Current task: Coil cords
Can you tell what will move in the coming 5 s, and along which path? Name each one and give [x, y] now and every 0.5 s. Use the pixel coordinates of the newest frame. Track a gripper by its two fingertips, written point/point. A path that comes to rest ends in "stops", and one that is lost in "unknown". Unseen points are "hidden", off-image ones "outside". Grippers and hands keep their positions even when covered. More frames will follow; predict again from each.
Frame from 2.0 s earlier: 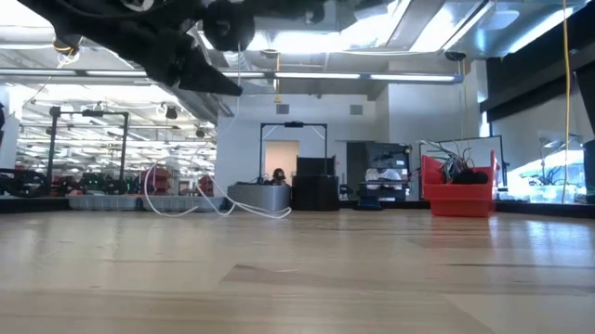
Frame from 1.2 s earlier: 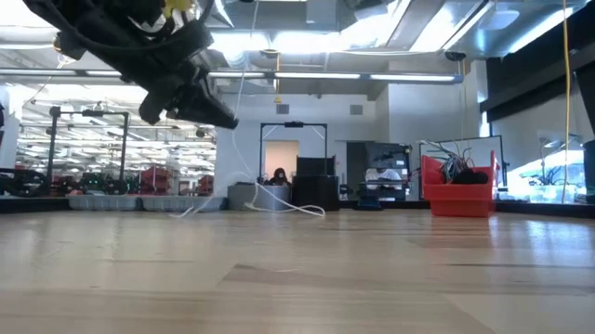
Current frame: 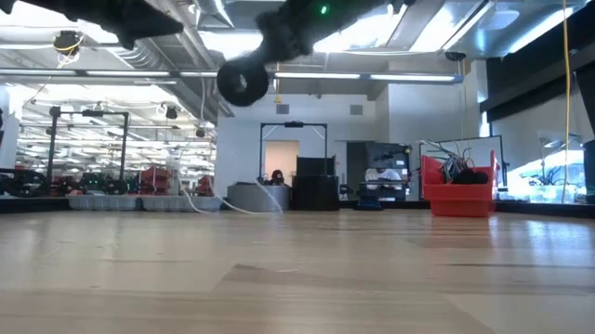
black spool: [243, 82] [233, 84] [232, 87] [230, 80] [232, 59] [240, 21] [243, 0] hidden hidden [244, 67] [238, 90]
white cord: [216, 167] [215, 170] [213, 170] [216, 169] [222, 168] [230, 167] [236, 164] [232, 163] [214, 161] [194, 160] [194, 168]
robot's left gripper: [183, 32]/[183, 32] [218, 37]/[218, 37] [219, 41]/[219, 41] [227, 23]/[227, 23] [251, 53]/[251, 53] [251, 71]/[251, 71] [244, 92]/[244, 92] [232, 117]/[232, 117] [199, 81]/[199, 81] [184, 43]/[184, 43] [214, 51]/[214, 51]
robot's right gripper: [248, 67]/[248, 67] [240, 69]/[240, 69] [238, 71]/[238, 71] [237, 67]/[237, 67] [235, 52]/[236, 52] outside outside outside outside [253, 66]/[254, 65] [242, 74]/[243, 74]

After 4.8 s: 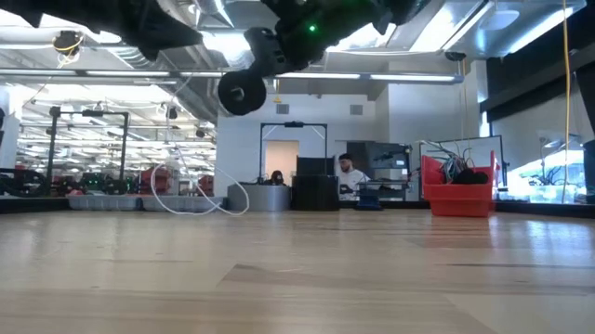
black spool: [242, 92] [233, 86] [232, 47] [232, 12] [232, 0] hidden [232, 10] [238, 61] [236, 74] [234, 63] [235, 31]
white cord: [193, 162] [194, 175] [209, 171] [224, 166] [230, 160] [217, 152] [204, 149] [201, 138] [186, 156] [179, 170] [190, 169]
robot's left gripper: [200, 41]/[200, 41] [237, 71]/[237, 71] [245, 95]/[245, 95] [239, 107]/[239, 107] [229, 127]/[229, 127] [218, 137]/[218, 137] [197, 79]/[197, 79] [185, 37]/[185, 37] [209, 34]/[209, 34] [236, 57]/[236, 57] [241, 102]/[241, 102]
robot's right gripper: [246, 76]/[247, 76] [240, 69]/[240, 69] [232, 31]/[233, 31] outside outside outside outside [249, 46]/[249, 46] [241, 60]/[242, 60] [236, 60]/[236, 60] [236, 23]/[236, 23]

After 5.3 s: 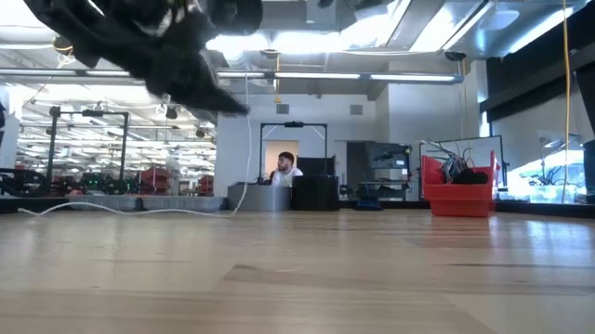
black spool: [236, 12] hidden hidden hidden hidden hidden hidden [241, 60] [231, 65] [223, 40] [223, 15]
white cord: [196, 169] [192, 154] [207, 157] [207, 157] [207, 157] [200, 158] [179, 155] [164, 154] [172, 159] [177, 157] [173, 154]
robot's left gripper: [244, 127]/[244, 127] [237, 167]/[237, 167] [217, 116]/[216, 116] [244, 92]/[240, 88] [257, 93]/[253, 90] [238, 113]/[238, 113] [190, 63]/[190, 63] [197, 31]/[196, 31] [223, 45]/[223, 45] [243, 48]/[242, 47] [241, 64]/[241, 64]
robot's right gripper: outside outside outside outside outside outside outside [242, 46]/[242, 46] [237, 52]/[237, 52] [230, 26]/[230, 26] outside

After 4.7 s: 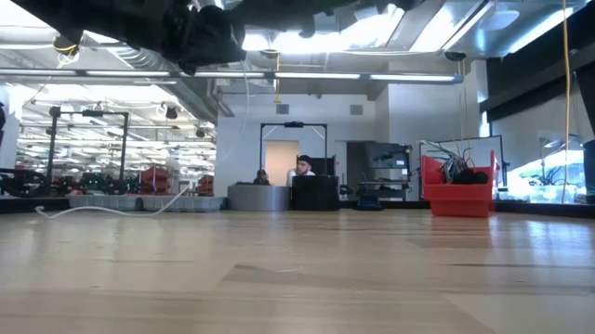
black spool: [219, 31] [226, 5] hidden hidden [229, 0] [226, 60] [224, 60] [219, 33] [230, 0] hidden hidden
white cord: [179, 156] [169, 152] [181, 151] [182, 146] [178, 124] [192, 104] [233, 127] [234, 139] [238, 129] [214, 104] [210, 101]
robot's left gripper: [243, 57]/[243, 56] [239, 70]/[239, 70] [234, 85]/[234, 85] [221, 87]/[221, 87] [176, 43]/[176, 43] [178, 11]/[178, 11] [218, 16]/[218, 16] [240, 58]/[240, 57] [240, 71]/[240, 71] [231, 98]/[231, 98] [222, 99]/[222, 99]
robot's right gripper: [229, 13]/[229, 13] outside outside outside outside [234, 43]/[234, 43] [233, 44]/[233, 44] [231, 20]/[231, 20] outside outside outside

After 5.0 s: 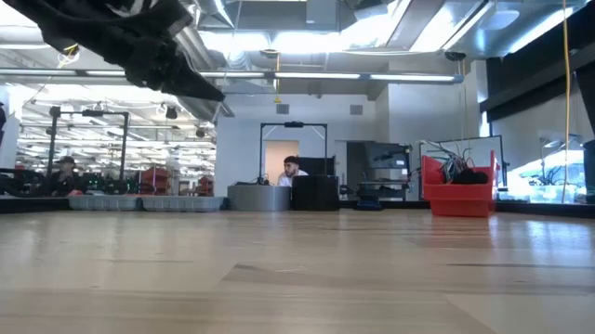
black spool: hidden [234, 0] [243, 51] [233, 57] [223, 63] [228, 14] hidden hidden [230, 24] [236, 71] [238, 76]
white cord: [210, 101] [188, 80] [190, 45] [212, 67] [234, 89] [245, 78] [247, 80] [227, 77] [207, 58] [216, 54] [231, 63]
robot's left gripper: [222, 99]/[222, 99] [187, 47]/[187, 47] [178, 23]/[178, 23] [207, 15]/[207, 15] [243, 53]/[243, 53] [248, 78]/[248, 77] [244, 93]/[244, 93] [218, 98]/[218, 98] [188, 54]/[188, 54] [195, 32]/[195, 31] [225, 29]/[225, 29]
robot's right gripper: outside outside [249, 38]/[249, 38] [240, 67]/[240, 67] [232, 50]/[233, 50] outside outside outside outside [246, 63]/[247, 63] [245, 64]/[245, 64]

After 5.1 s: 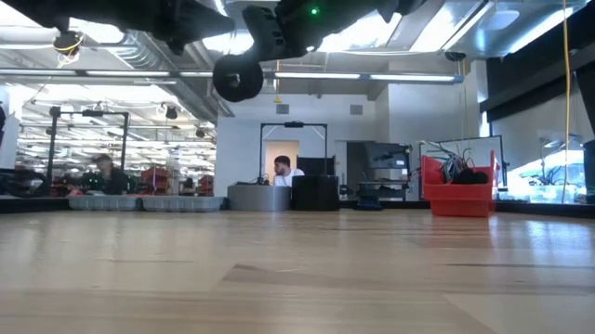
black spool: [238, 77] [235, 62] [231, 41] [231, 15] [234, 7] [234, 11] [235, 29] [236, 59] [244, 118] [252, 177] [230, 174]
white cord: [234, 65] [232, 56] [239, 54] [245, 46] [244, 45] [240, 50] [232, 57] [220, 68] [236, 118] [252, 169] [234, 163]
robot's left gripper: [230, 23]/[230, 23] [232, 24]/[232, 23] [247, 36]/[247, 35] [252, 62]/[252, 61] [246, 85]/[246, 85] [239, 102]/[239, 102] [222, 90]/[222, 90] [199, 63]/[199, 63] [196, 117]/[196, 117] [200, 134]/[200, 134] [201, 137]/[200, 137]
robot's right gripper: [244, 63]/[244, 63] [244, 49]/[244, 49] [237, 36]/[238, 36] outside outside outside outside [243, 43]/[243, 43] [246, 111]/[246, 111] [253, 158]/[253, 158] [232, 157]/[232, 157]

